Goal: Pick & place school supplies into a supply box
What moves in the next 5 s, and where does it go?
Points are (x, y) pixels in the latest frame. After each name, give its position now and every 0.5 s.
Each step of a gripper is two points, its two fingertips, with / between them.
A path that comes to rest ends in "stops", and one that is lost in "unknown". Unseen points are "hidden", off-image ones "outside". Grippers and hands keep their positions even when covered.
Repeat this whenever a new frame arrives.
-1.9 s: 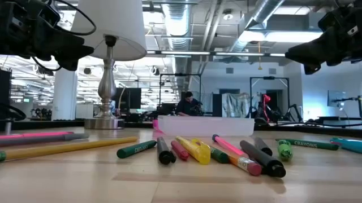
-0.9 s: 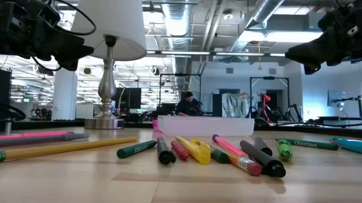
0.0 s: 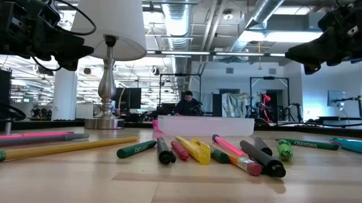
robot's left gripper: (93, 50)/(84, 43) (93, 36)/(85, 23) (98, 36)/(95, 21) (99, 42)/(97, 27) (93, 10)/outside outside outside (101, 16)/outside (65, 49)/(73, 29) outside/(1, 79) outside
robot's right gripper: (288, 54)/(285, 57) (288, 54)/(285, 57) (286, 21)/(283, 27) (283, 24)/(281, 30) outside outside outside outside outside stops

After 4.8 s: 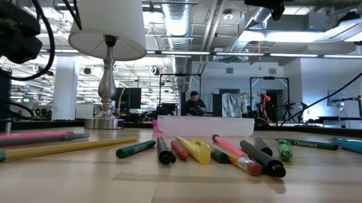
dark gray marker: hidden hidden hidden hidden hidden hidden hidden hidden (37, 116) (71, 112) (126, 106)
robot's left gripper: outside outside outside outside outside outside outside outside (24, 133)/(25, 134) (107, 91)/(107, 91) (167, 69)/(167, 69)
robot's right gripper: outside/(244, 2) outside/(243, 3) outside/(243, 3) (244, 2)/(243, 6) (242, 6)/(242, 10) stops

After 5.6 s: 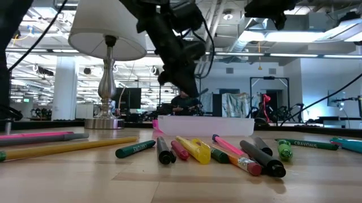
dark gray marker: (192, 99) (195, 111) (198, 123) (200, 133) stops
dark green crayon: (308, 144) (308, 144) (308, 144) (308, 144) (308, 144) (308, 144) (308, 144) (312, 143) (310, 141) (298, 135) (269, 113)
teal pen: (351, 145) (351, 145) (351, 145) (351, 145) (351, 145) (351, 145) (351, 145) (353, 145) (358, 145) stops
robot's left gripper: (196, 97)/(196, 96) (191, 101)/(195, 100) (182, 68)/(184, 64) (163, 37)/(163, 31) (151, 31)/(151, 25) (150, 32)/(150, 27) (148, 34)/(148, 29) (145, 36)/(145, 31) (137, 37)/(136, 33) (121, 38)/(121, 36) (109, 35)/(111, 34)
robot's right gripper: (244, 12)/(245, 16) (253, 20)/(253, 25) (269, 30)/(270, 37) (274, 78)/(278, 82) (294, 113)/(300, 117) (294, 115)/(300, 118) (301, 142)/(309, 145) (305, 145)/(311, 146) (303, 145)/(304, 145) (294, 142)/(294, 142) (262, 106)/(262, 106)

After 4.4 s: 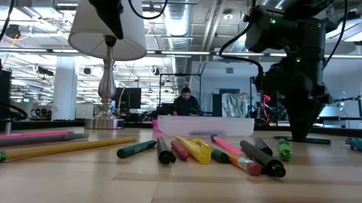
dark green crayon: (303, 140) (277, 116) (237, 99) (208, 105) (212, 126) (213, 131) stops
robot's left gripper: (122, 39)/(121, 36) (111, 36)/(112, 35) (106, 31)/(109, 29) (102, 28)/(106, 25) (96, 27)/(100, 24) (60, 78)/(65, 74) (25, 104)/(29, 100) (17, 113)/(13, 107) (17, 123)/(10, 117) (11, 134)/(3, 129) (17, 132)/(6, 129)
robot's right gripper: (295, 143)/(296, 143) (272, 115)/(272, 115) (230, 97)/(230, 97) (208, 106)/(208, 106) (207, 111)/(207, 111) (204, 69)/(204, 71) (221, 9)/(219, 14) outside outside stops

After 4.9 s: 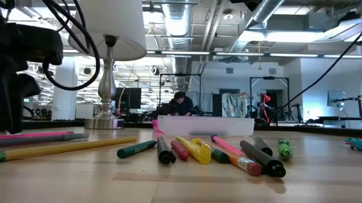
pink capped pen: (31, 136) (31, 136) (31, 136) (34, 137) (36, 137) (36, 137) (37, 135) (33, 134) (33, 134) (75, 114) (117, 95)
long gray pen: (40, 139) (41, 140) (42, 140) (46, 141) (52, 142) stops
robot's left gripper: (16, 133)/(5, 129) (19, 134)/(6, 132) (13, 155)/(7, 154) outside (3, 158)/(3, 158) (14, 157)/(14, 156) (26, 144)/(26, 145) (19, 141)/(18, 143) (20, 144)/(19, 145) (39, 132)/(39, 132) (107, 100)/(108, 99)

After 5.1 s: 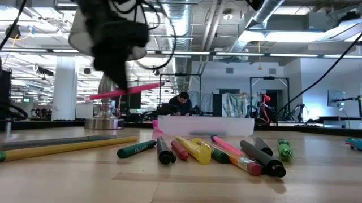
pink capped pen: (125, 91) (171, 99) (204, 105) (192, 120) (194, 129) stops
teal pen: (359, 145) (359, 145) (359, 145) (359, 145) (359, 145) (359, 145) (359, 145) (359, 145) (359, 145) (357, 145) (351, 145)
robot's left gripper: (129, 93)/(130, 93) (194, 95)/(195, 95) (205, 106)/(206, 105) (191, 111)/(195, 110) (188, 68)/(189, 64) (162, 42)/(161, 36) (145, 44)/(143, 39) stops
robot's right gripper: outside outside (274, 3)/(271, 10) (275, 3)/(275, 10) (278, 16)/(281, 23) (320, 42)/(332, 48) (358, 84)/outside outside outside outside (354, 163)/outside

